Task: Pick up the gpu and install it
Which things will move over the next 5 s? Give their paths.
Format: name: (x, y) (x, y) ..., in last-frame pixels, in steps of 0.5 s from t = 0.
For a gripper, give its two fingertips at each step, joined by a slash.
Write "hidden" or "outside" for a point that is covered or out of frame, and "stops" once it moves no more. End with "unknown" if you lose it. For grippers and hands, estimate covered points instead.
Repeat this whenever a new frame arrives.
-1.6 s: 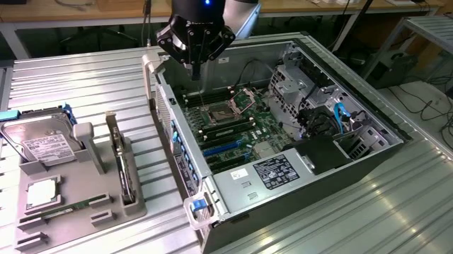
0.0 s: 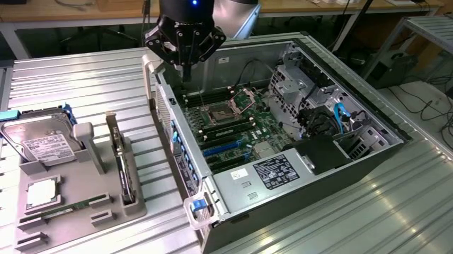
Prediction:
gripper: (185, 78)/(185, 78) (183, 79)/(183, 79) (181, 79)/(180, 79) (176, 80)/(175, 80) (173, 80)/(173, 80) (171, 81)/(170, 81) (168, 81)/(167, 81) (164, 82)/(164, 82) (161, 82)/(161, 82) (157, 83)/(157, 83) (154, 84)/(153, 84)

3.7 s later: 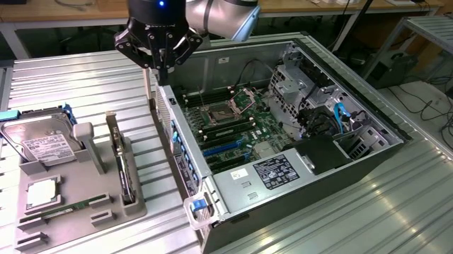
gripper: (163, 82)/(163, 82) (159, 83)/(159, 83) (156, 83)/(155, 84) (152, 84)/(152, 84) (149, 85)/(149, 85) (146, 85)/(146, 85) (143, 86)/(143, 86) (138, 87)/(138, 87) (134, 89)/(134, 89) (130, 93)/(130, 93) (125, 98)/(124, 98)

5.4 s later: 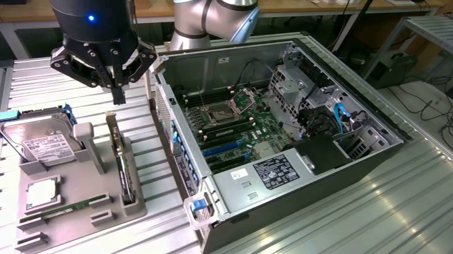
gripper: (119, 101)/(119, 101) (112, 106)/(112, 106) (103, 112)/(103, 112) (100, 113)/(100, 113) (100, 113)/(100, 113) (100, 113)/(100, 113) (104, 113)/(96, 114) (112, 111)/(88, 115) (120, 108)/(78, 115) (121, 109)/(80, 117) (122, 112)/(82, 120)

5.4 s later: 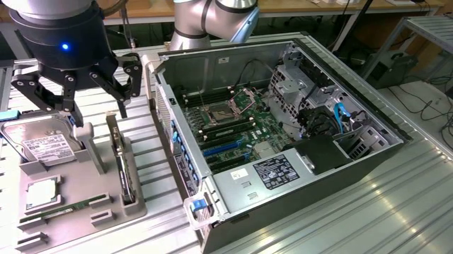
gripper: (122, 116)/(83, 124) (124, 119)/(86, 127) (124, 120)/(86, 128) (125, 121)/(88, 129) (126, 123)/(89, 131) (127, 126)/(90, 134) (128, 129)/(92, 137) (131, 130)/(95, 138) (132, 134)/(97, 142) (133, 138)/(99, 146) (134, 142)/(100, 150)

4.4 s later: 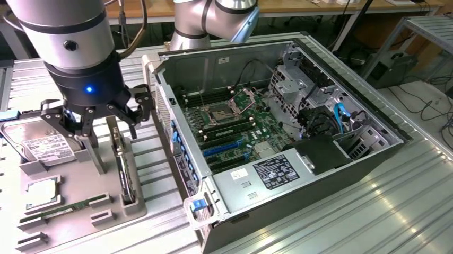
gripper: (133, 137)/(98, 145) (134, 141)/(100, 149) (135, 144)/(101, 152) (135, 147)/(102, 155) (136, 150)/(104, 158) (137, 152)/(105, 161) (137, 155)/(106, 163) (138, 158)/(107, 167) (139, 162)/(108, 171) (139, 166)/(109, 174) (140, 168)/(110, 177)

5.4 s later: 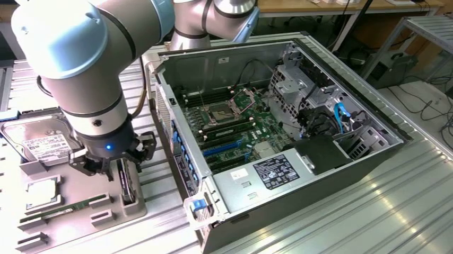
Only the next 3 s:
gripper: (139, 170)/(112, 177) (138, 171)/(114, 178) (133, 173)/(120, 177) (131, 173)/(122, 176) (131, 173)/(122, 176) (131, 173)/(122, 176) (129, 168)/(120, 171)

